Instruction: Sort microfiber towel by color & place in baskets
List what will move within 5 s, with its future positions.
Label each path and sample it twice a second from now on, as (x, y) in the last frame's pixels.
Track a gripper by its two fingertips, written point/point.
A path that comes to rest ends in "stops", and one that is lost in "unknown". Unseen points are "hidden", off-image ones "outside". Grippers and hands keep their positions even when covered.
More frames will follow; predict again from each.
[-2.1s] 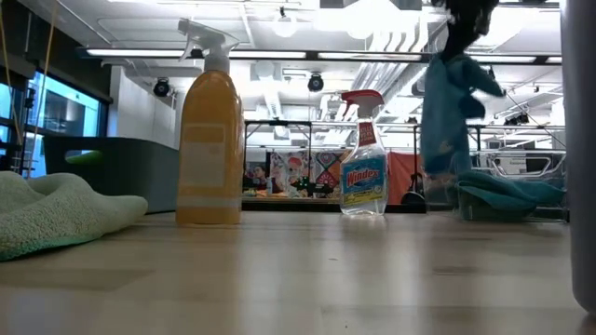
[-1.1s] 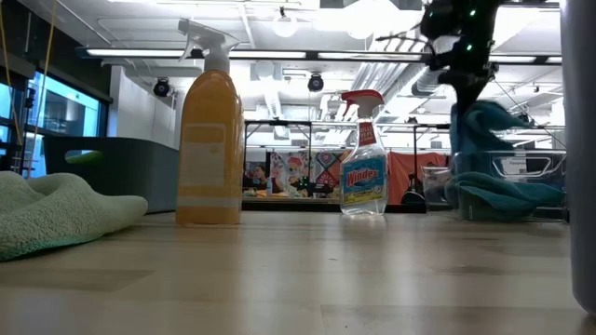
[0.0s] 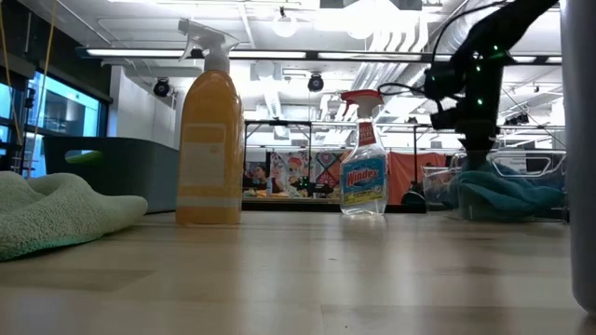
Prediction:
robot's right gripper: (471, 175)/(471, 175) (476, 187)/(477, 187) (497, 186)/(502, 185) (452, 133)/(461, 139) (423, 52)/(429, 76) outside outside outside/(422, 26) outside outside outside

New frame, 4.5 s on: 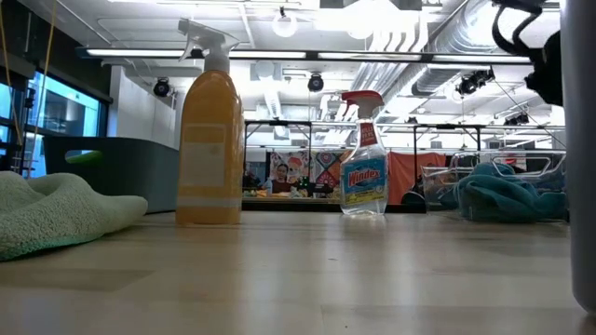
green microfiber towel: hidden hidden (573, 84) (488, 75) (489, 70) (365, 47) (312, 19) (326, 20) (340, 22) (298, 33) (238, 21)

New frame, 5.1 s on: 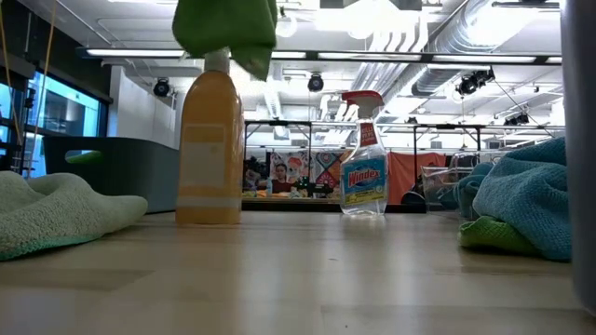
green microfiber towel: (226, 19) (184, 26) (168, 88) (156, 123) (144, 135) (135, 159) (129, 170) (127, 172) (125, 174) (122, 175) (120, 176)
robot's left gripper: outside outside (167, 37)/(167, 37) (154, 109)/(154, 109) (136, 132)/(136, 132) (130, 165)/(130, 165) (133, 180)/(132, 181) (134, 167)/(127, 171) (151, 119)/(149, 122) (137, 138)/(137, 138) (123, 176)/(123, 176)

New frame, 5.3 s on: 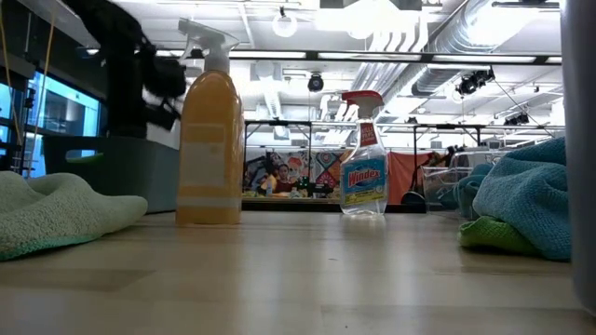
blue microfiber towel: (542, 195) (542, 195) (542, 195) (542, 195) (542, 195) (542, 195) (542, 195) (542, 195) (542, 196) (537, 186) (514, 119)
robot's left gripper: (129, 168)/(129, 168) (175, 82)/(175, 82) outside outside outside outside outside outside outside outside outside

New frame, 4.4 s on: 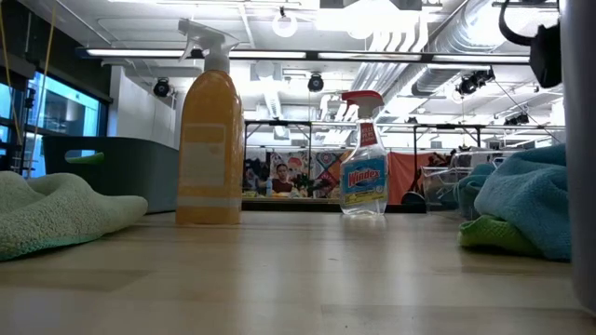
blue microfiber towel: (542, 199) (519, 132) (495, 65) (479, 20) (491, 65) (503, 110) (492, 144) (487, 154) (494, 173) (497, 185) (497, 181)
robot's right gripper: outside outside outside outside (467, 9)/(467, 9) (488, 67)/(488, 67) (471, 110)/(471, 110) (462, 118)/(462, 118) (488, 167)/(488, 167) (492, 193)/(492, 193) (485, 173)/(485, 174)

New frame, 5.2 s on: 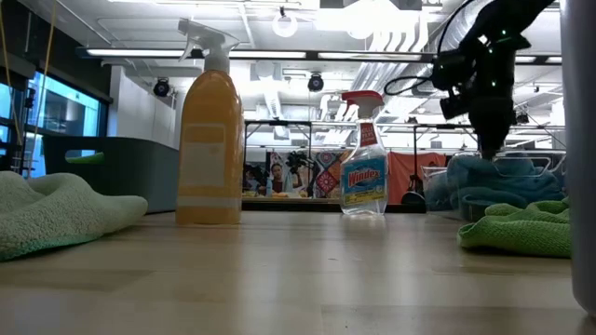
robot's right gripper: (485, 161)/(486, 163) (443, 100)/(448, 113) outside/(386, 14) outside outside outside outside outside outside outside outside

